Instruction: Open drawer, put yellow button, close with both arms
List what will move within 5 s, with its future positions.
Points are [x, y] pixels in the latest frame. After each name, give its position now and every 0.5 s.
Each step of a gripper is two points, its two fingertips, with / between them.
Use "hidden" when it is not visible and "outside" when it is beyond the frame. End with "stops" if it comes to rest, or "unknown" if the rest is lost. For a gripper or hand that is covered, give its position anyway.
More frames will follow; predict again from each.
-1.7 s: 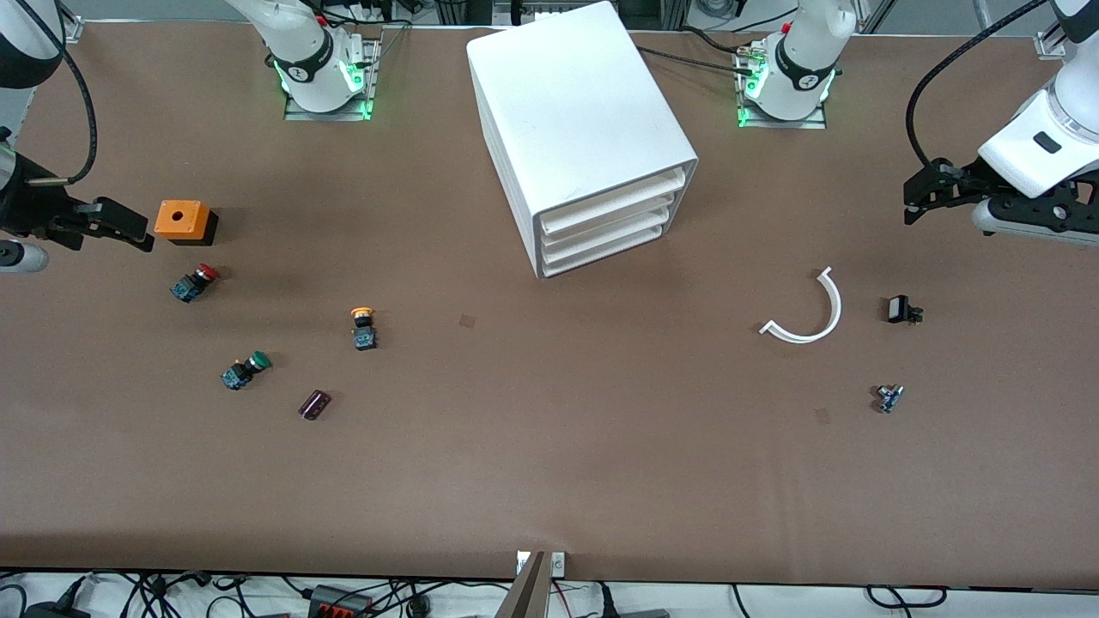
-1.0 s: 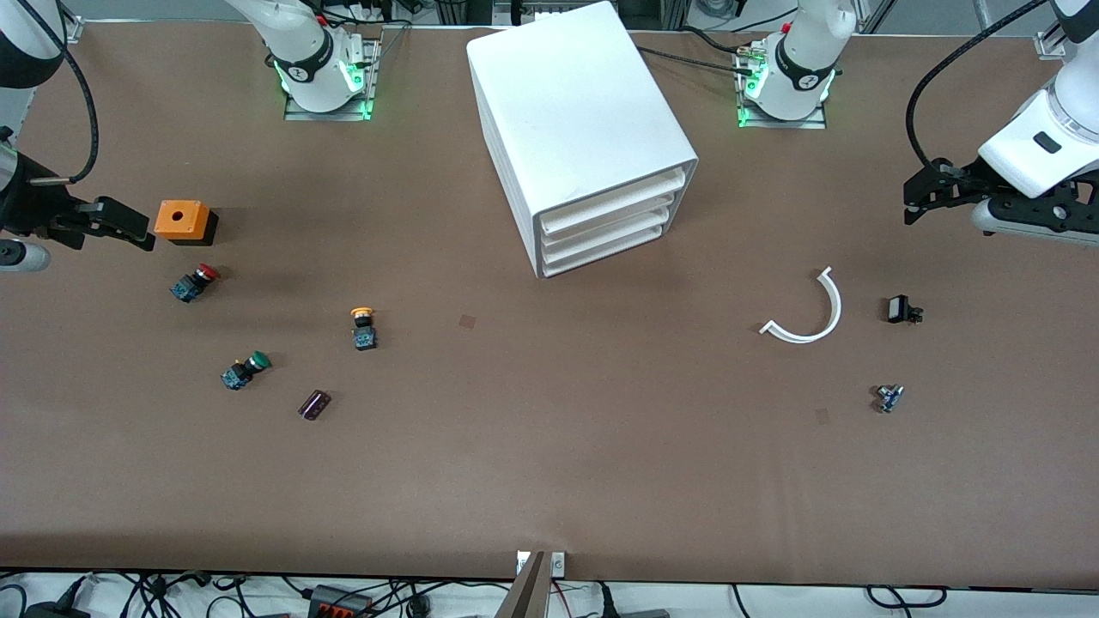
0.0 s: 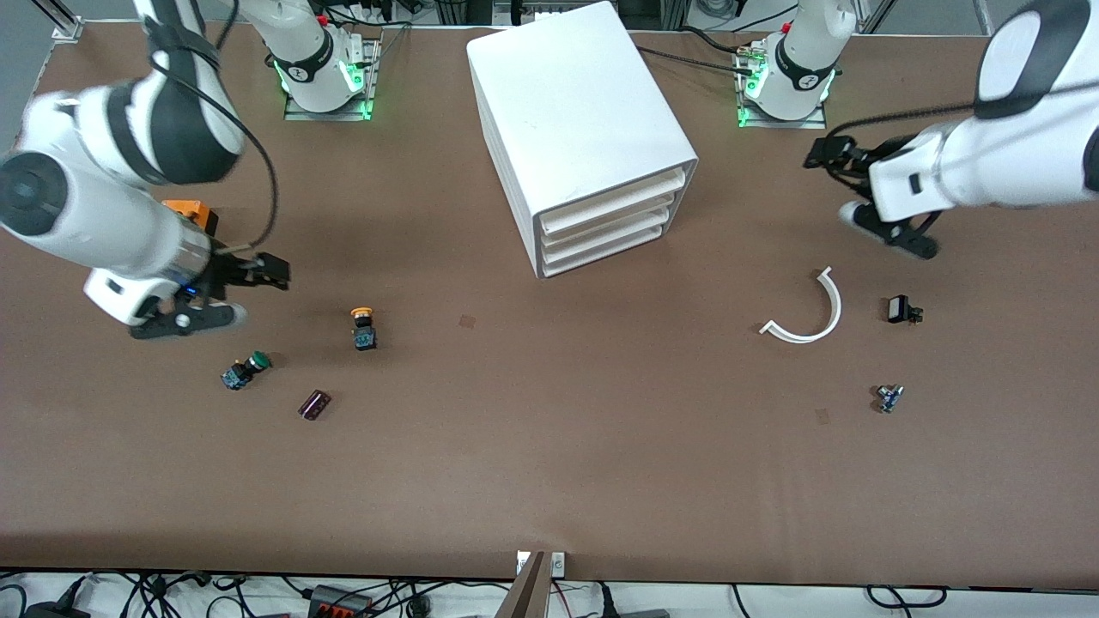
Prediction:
yellow push button: [364, 328] [364, 328] [364, 328] [364, 328] [364, 328] [362, 342] [363, 360] [350, 348] [465, 307] [592, 264] [613, 261]
white top drawer: [608, 180] [608, 180] [608, 180] [608, 180] [608, 180] [610, 187] [617, 207] [624, 228] stops
robot's left gripper: [809, 162]/[857, 187] [733, 207]/[754, 237] [678, 220]/[680, 250] [657, 198]/[654, 222] [638, 184]/[635, 197] [634, 186]/[634, 189] [645, 221]/[645, 223] [660, 254]/[659, 257] [675, 265]/[675, 276] [733, 256]/[751, 270] [810, 271]/[857, 282]
robot's right gripper: [222, 293]/[280, 285] [308, 328]/[357, 318] [330, 338]/[375, 330] [338, 334]/[381, 327] [349, 331]/[374, 326] [351, 343]/[370, 340] [352, 370]/[375, 364] [353, 362]/[378, 354] [483, 318]/[509, 306] [576, 270]/[601, 260] [596, 269]/[619, 260]

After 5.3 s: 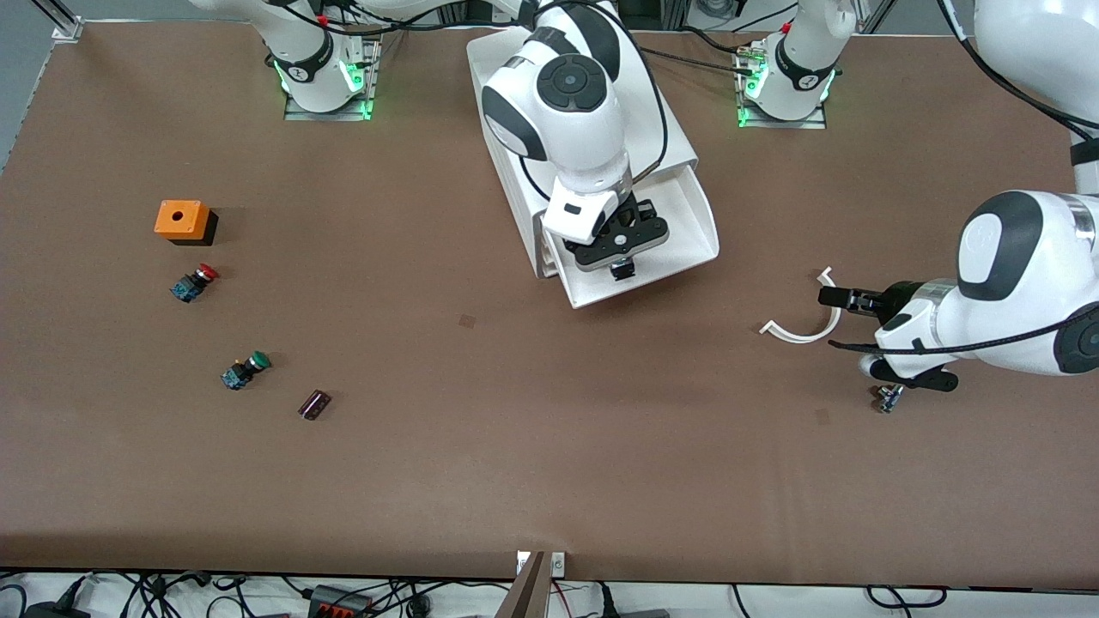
yellow push button: [620, 258] [623, 245] [622, 240] [622, 240] [622, 240] [622, 240] [620, 237] [618, 234] [604, 198] hidden hidden
white top drawer: [629, 233] [629, 233] [629, 233] [629, 233] [629, 233] [629, 233] [627, 230] [625, 227] [614, 200] [608, 183] [608, 180]
robot's left gripper: [822, 296]/[872, 306] [847, 324]/[902, 333] [847, 327]/[902, 331] [847, 327]/[902, 331] [825, 330]/[878, 330] [728, 335]/[778, 326] [658, 313]/[707, 299] [633, 290]/[681, 276] [615, 241]/[663, 228] [607, 224]/[654, 211] [604, 218]/[652, 206]
robot's right gripper: [604, 262]/[627, 253] [607, 249]/[629, 240] [605, 245]/[627, 237] [600, 241]/[649, 223] [530, 267]/[590, 255] [372, 343]/[433, 344] [267, 358]/[326, 370] [197, 347]/[257, 364] [77, 309]/[136, 328] [19, 277]/[84, 288] [43, 263]/[106, 273]

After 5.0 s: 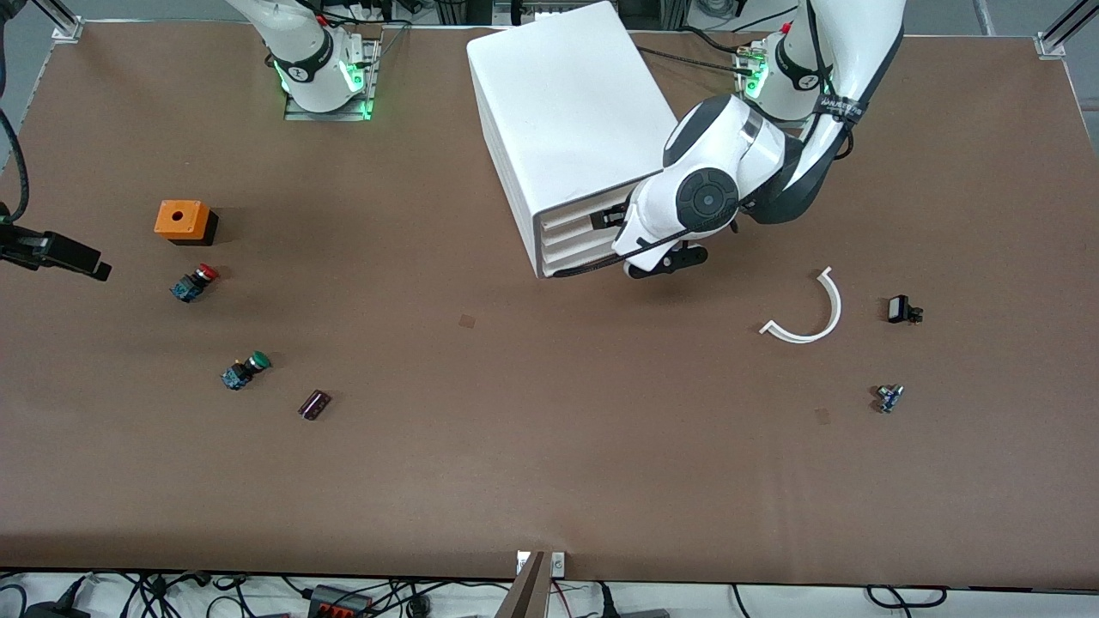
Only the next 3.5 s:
robot's left gripper: [604, 217]/[652, 206] [665, 267]/[716, 259] [782, 285]/[841, 293] [889, 253]/[959, 264] [913, 225]/[986, 238] [909, 225]/[981, 239] stops
robot's right gripper: [42, 264]/[105, 273] [46, 242]/[110, 249] stops

